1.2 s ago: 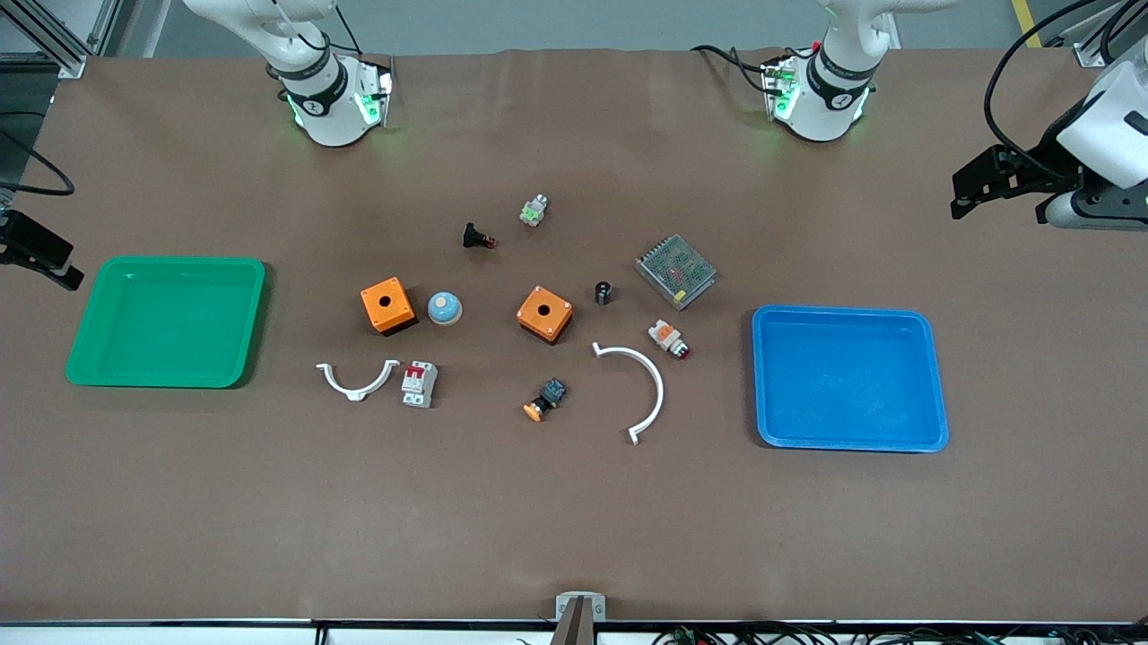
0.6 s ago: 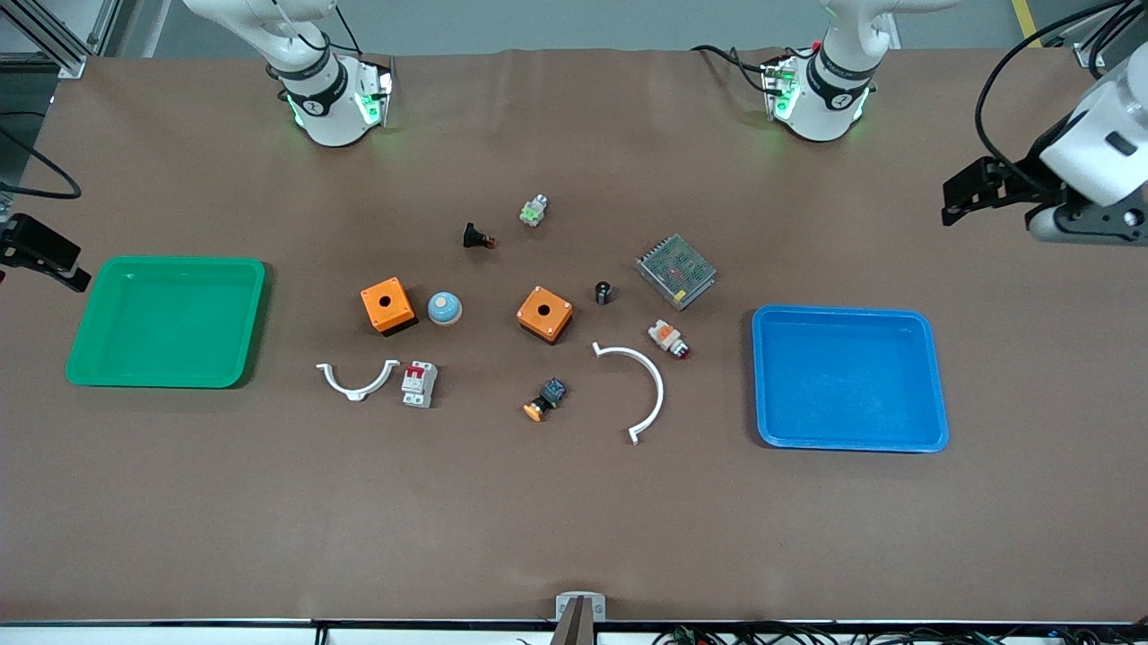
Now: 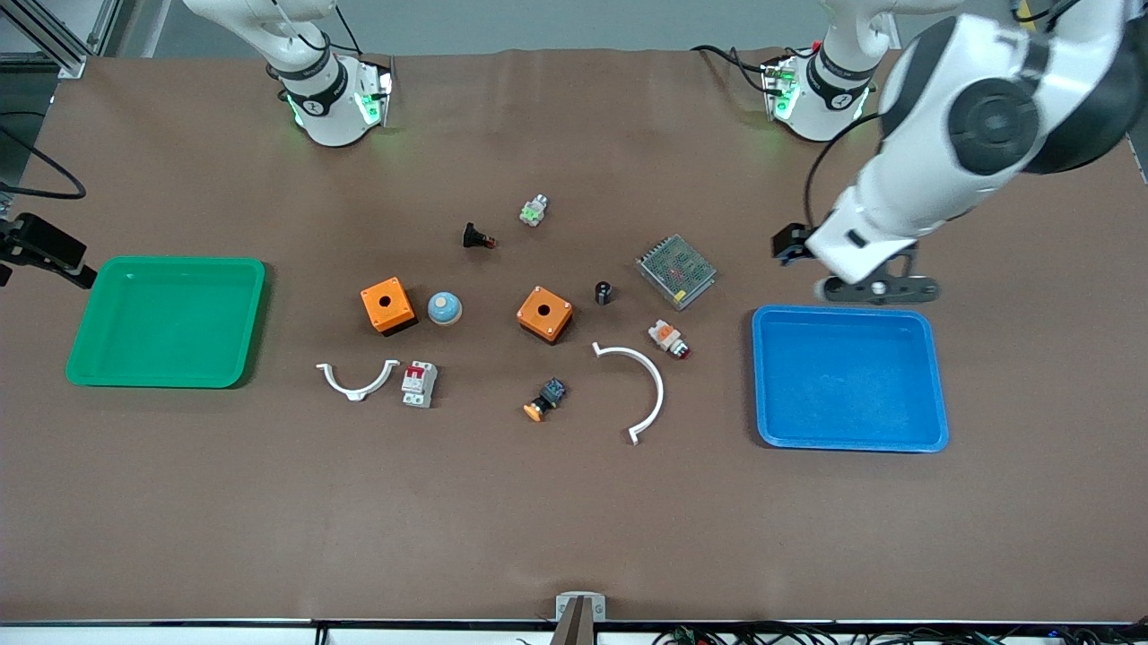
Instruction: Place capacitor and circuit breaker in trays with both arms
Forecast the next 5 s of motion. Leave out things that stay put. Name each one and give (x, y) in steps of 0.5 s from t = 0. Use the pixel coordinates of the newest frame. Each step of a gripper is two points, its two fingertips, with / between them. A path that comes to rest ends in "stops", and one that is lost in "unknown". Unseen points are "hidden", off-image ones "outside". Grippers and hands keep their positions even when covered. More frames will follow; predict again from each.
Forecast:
small black capacitor: (603, 292) (603, 292) (603, 292) hidden hidden hidden hidden (737, 335) (810, 354) (847, 368) (850, 373)
white and red circuit breaker: (418, 383) (418, 383) (418, 383) (418, 383) (418, 383) (418, 383) (418, 383) (418, 383) (418, 383) (360, 356) (241, 340)
robot's left gripper: (786, 261)/(850, 261) (672, 283)/(726, 273) (611, 285)/(652, 270) (588, 290)/(621, 276) (588, 295)/(616, 282) (592, 295)/(609, 288) (598, 303)/(613, 296) (714, 326)/(731, 316) (815, 348)/(832, 340) (852, 362)/(868, 355) (842, 374)/(857, 366)
robot's right gripper: (10, 279)/(89, 282) (56, 281)/(130, 281) (186, 279)/(255, 274) (334, 332)/(390, 334) (359, 377)/(410, 380) (378, 389)/(428, 392) (392, 384)/(440, 385) (397, 382)/(435, 383) (407, 382)/(427, 383) (367, 357)/(390, 359) (198, 333)/(221, 334)

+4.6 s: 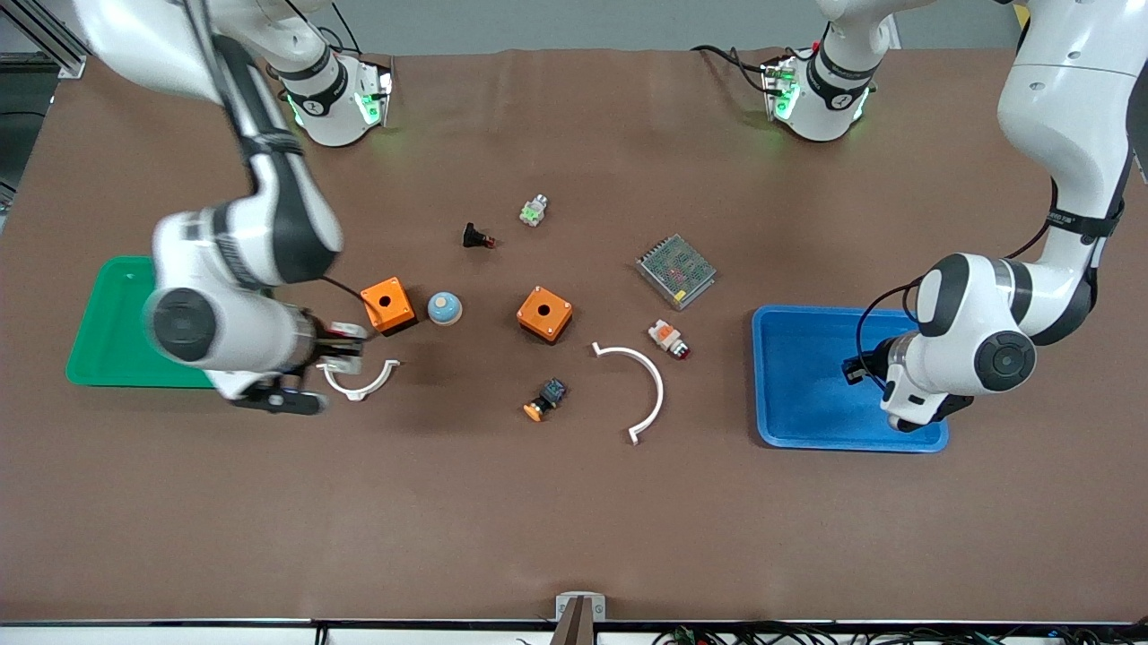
white and red circuit breaker: (343, 348) (208, 337) (153, 333) (163, 328) (170, 330) stops
robot's left gripper: (848, 365)/(864, 358) (841, 375)/(857, 368) (835, 385)/(874, 367) (911, 387)/(967, 371) (987, 349)/(1062, 340) (978, 291)/(1060, 284) (977, 252)/(1053, 245) (964, 245)/(1039, 240) (956, 238)/(1033, 241) (950, 224)/(1028, 230) (943, 207)/(1021, 214)
robot's right gripper: (330, 345)/(353, 347) (167, 332)/(189, 332) (132, 332)/(153, 331) (147, 326)/(167, 326) (154, 327)/(174, 326) (137, 321)/(174, 320) (82, 281)/(137, 283) (113, 239)/(177, 243) (72, 226)/(142, 230) (34, 224)/(109, 229) (28, 250)/(104, 255)

